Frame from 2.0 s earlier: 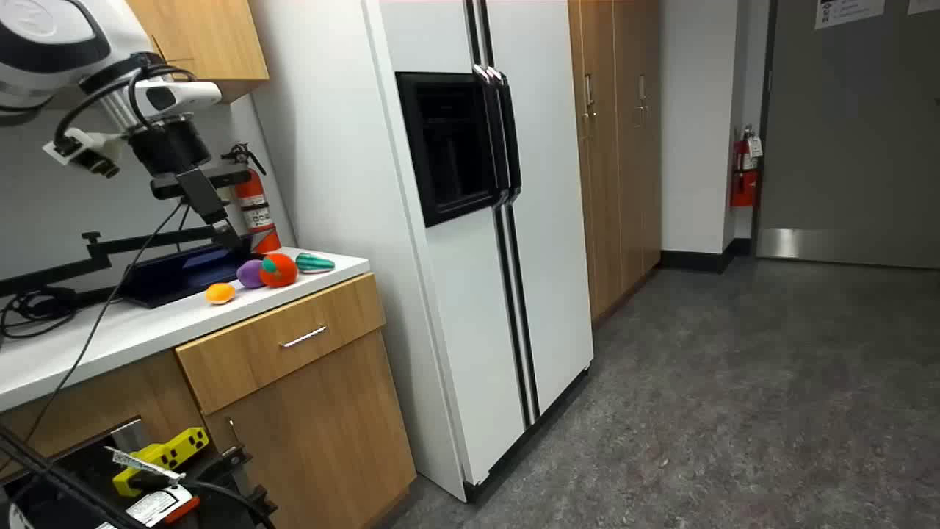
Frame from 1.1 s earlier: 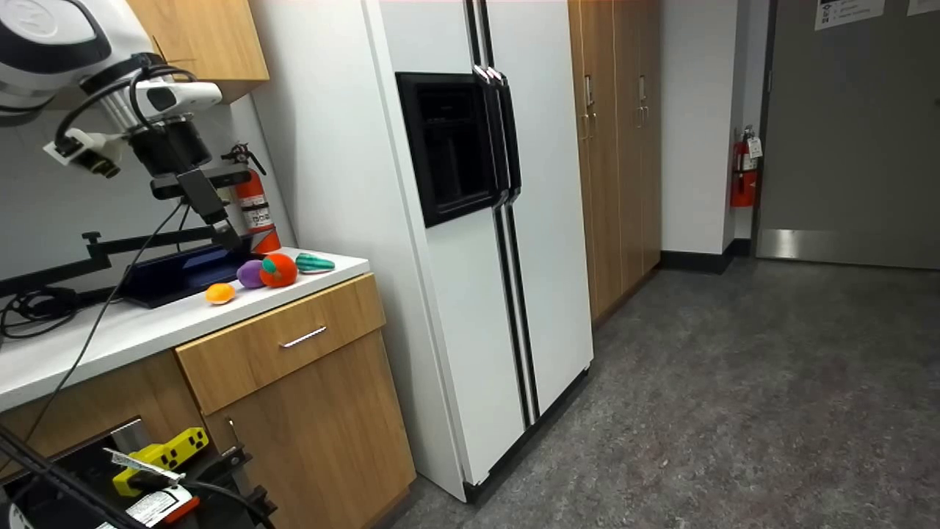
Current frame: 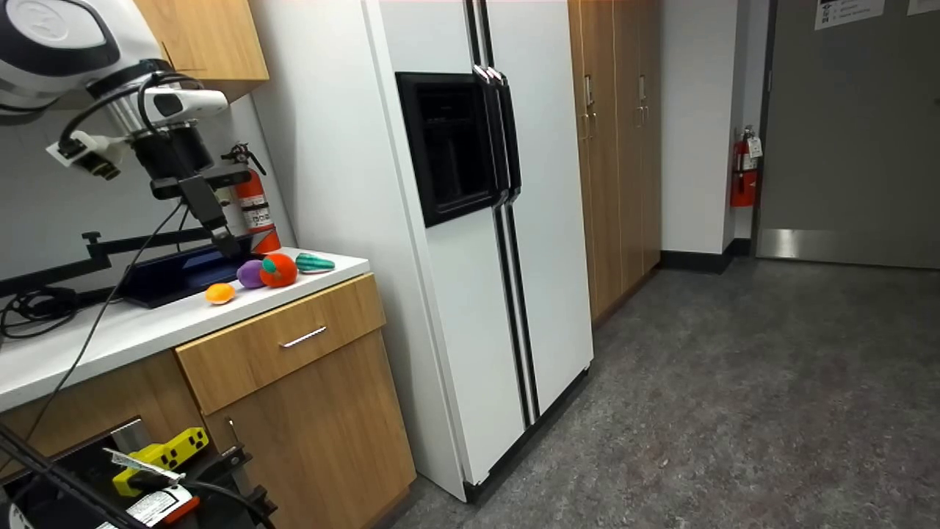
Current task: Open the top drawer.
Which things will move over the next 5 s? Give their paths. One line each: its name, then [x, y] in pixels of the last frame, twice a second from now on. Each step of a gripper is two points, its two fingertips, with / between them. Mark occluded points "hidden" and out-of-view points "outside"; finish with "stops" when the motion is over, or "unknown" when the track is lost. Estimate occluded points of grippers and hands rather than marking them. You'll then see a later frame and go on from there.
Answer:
gripper: [233, 251]/[230, 247] [231, 255]/[229, 251] [266, 251]/[260, 246] [311, 251]/[301, 246] [314, 259]/[302, 252] [328, 290]/[311, 277] [331, 296]/[313, 283] [323, 311]/[305, 293] [312, 325]/[291, 304] [309, 340]/[285, 319] [310, 347]/[288, 325]

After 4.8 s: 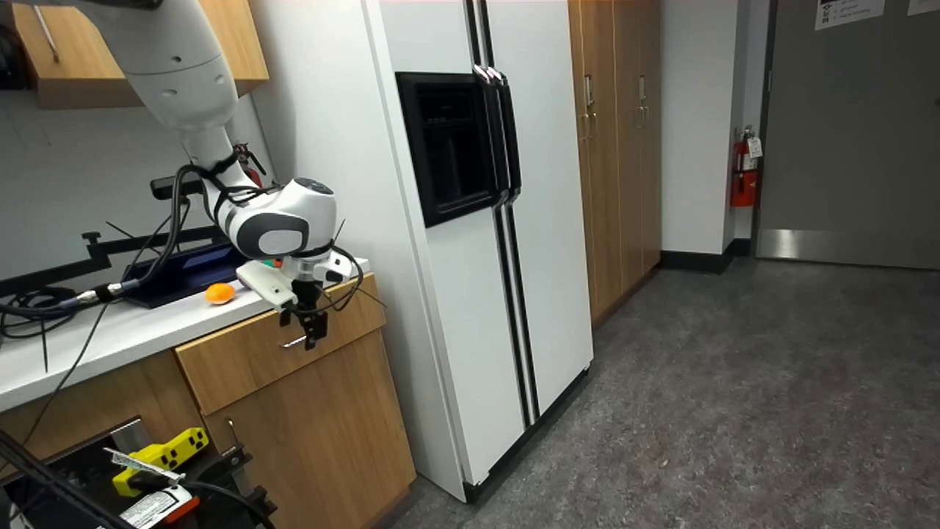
wooden drawer with metal handle: [284, 341] [284, 341] [284, 341] [285, 342] [288, 345] [295, 351] stops
gripper: [309, 346]/[287, 325] [311, 349]/[288, 328] [317, 356]/[294, 335] [325, 364]/[300, 344] [333, 367]/[307, 349] [343, 376]/[321, 356] [349, 376]/[327, 355] [346, 313]/[321, 293] [335, 299]/[315, 284] [297, 288]/[293, 285] [278, 311]/[277, 311]

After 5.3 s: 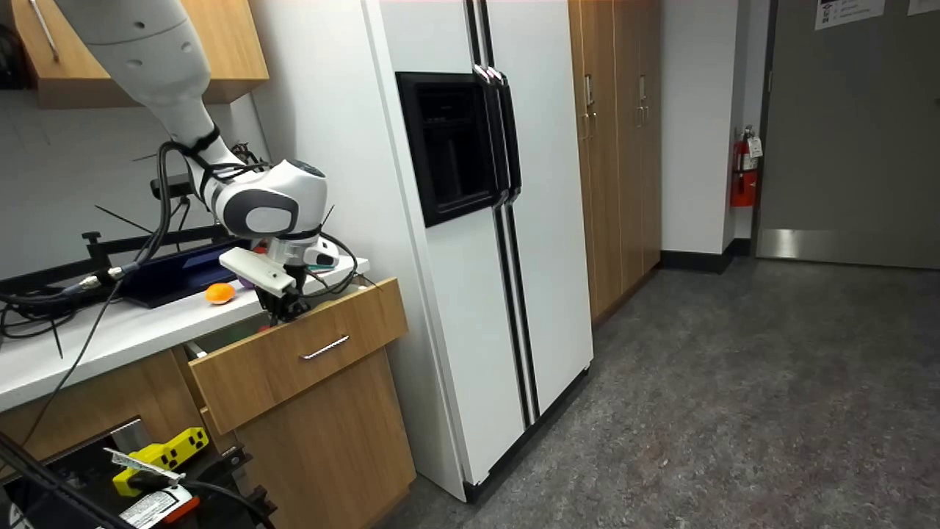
wooden drawer with metal handle: [297, 353] [303, 358] [314, 365] [323, 372] stops
gripper: [277, 329]/[277, 329] [290, 337]/[290, 337] [319, 333]/[319, 333] [368, 326]/[367, 326] [376, 303]/[375, 303] [361, 277]/[361, 277] [344, 241]/[338, 240] [338, 233]/[309, 224] [341, 230]/[302, 218] stops

